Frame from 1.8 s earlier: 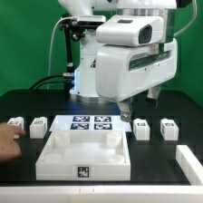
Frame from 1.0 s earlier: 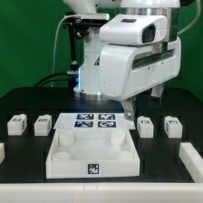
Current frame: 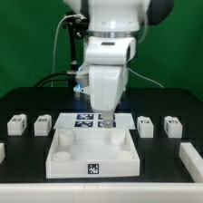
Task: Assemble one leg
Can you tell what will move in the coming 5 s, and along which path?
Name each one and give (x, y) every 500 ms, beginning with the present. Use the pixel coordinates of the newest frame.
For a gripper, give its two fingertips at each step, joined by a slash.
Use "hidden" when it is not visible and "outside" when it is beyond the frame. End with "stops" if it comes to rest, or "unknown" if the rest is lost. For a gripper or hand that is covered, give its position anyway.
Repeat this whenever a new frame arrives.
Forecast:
white square tabletop: (93, 152) (93, 152) (93, 152) (93, 152) (93, 153) (93, 154) (117, 161) (140, 166) (146, 168) stops
gripper: (112, 125)/(118, 113) (97, 131)/(94, 119) (94, 139)/(92, 125) (89, 140)/(88, 132) (88, 136)/(88, 135) (88, 137)/(88, 135) (107, 141)/(107, 140) (129, 148)/(129, 146) (136, 150)/(136, 148) (137, 153)/(135, 146) (137, 156)/(133, 143)

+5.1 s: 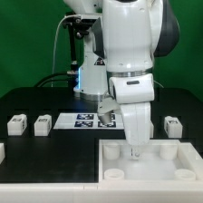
gripper: (137, 156)/(133, 143) (135, 150)/(134, 137) (151, 119)/(160, 111) (146, 118)/(168, 112) (168, 111)/(198, 107) (161, 114)/(191, 111) (161, 115)/(190, 113) (162, 121)/(190, 120) (163, 126)/(190, 125) (168, 126)/(185, 125) (171, 126)/(183, 125)

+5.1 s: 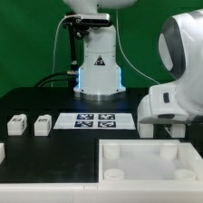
white table leg with tags: (176, 127) (169, 107) (183, 84) (184, 84) (192, 78) (186, 100) (188, 127) (190, 139) (191, 148) (189, 153) (186, 157)
gripper: (171, 126)/(183, 125) (164, 106)/(177, 104) (176, 80)/(191, 79) (171, 82)/(187, 80) (185, 66)/(201, 65) (172, 85)/(190, 84) (178, 117)/(195, 115) (177, 130)/(194, 128) (182, 137)/(199, 135) (178, 144)/(195, 141) (175, 150)/(191, 147)

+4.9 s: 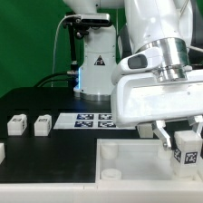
gripper: (175, 149)/(192, 146) (165, 151)/(200, 146) (164, 151)/(201, 146) (170, 147)/outside (165, 146)/outside (166, 152)/outside (171, 150)/(198, 144) (174, 148)/(194, 149) (181, 144)/(192, 151) (182, 143)/(195, 154) (171, 147)/outside

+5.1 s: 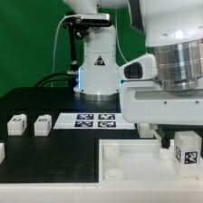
gripper: (170, 148)/outside (173, 150)/outside (177, 149)/(194, 152) (184, 147)/(190, 155) (176, 147)/outside (167, 151)/outside (173, 151)/(199, 150) (179, 149)/(196, 153) (186, 148)/(191, 156) (175, 147)/(201, 158) (166, 151)/outside

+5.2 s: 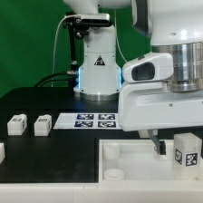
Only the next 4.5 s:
white square tabletop: (147, 168) (147, 168) (147, 168) (147, 168) (147, 168) (147, 168) (147, 168) (147, 168) (145, 166) (143, 165)
white table leg with tags: (187, 159) (187, 159) (186, 159) (187, 159) (187, 159) (187, 159) (187, 159) (187, 159) (182, 159) (179, 159)
gripper: (166, 153)/outside (173, 153)/(201, 152) (180, 151)/(197, 154) (187, 150)/(193, 157) (182, 147)/outside (172, 149)/outside (166, 152)/outside (178, 150)/(199, 150) (172, 149)/(192, 151) (168, 148)/(188, 152)

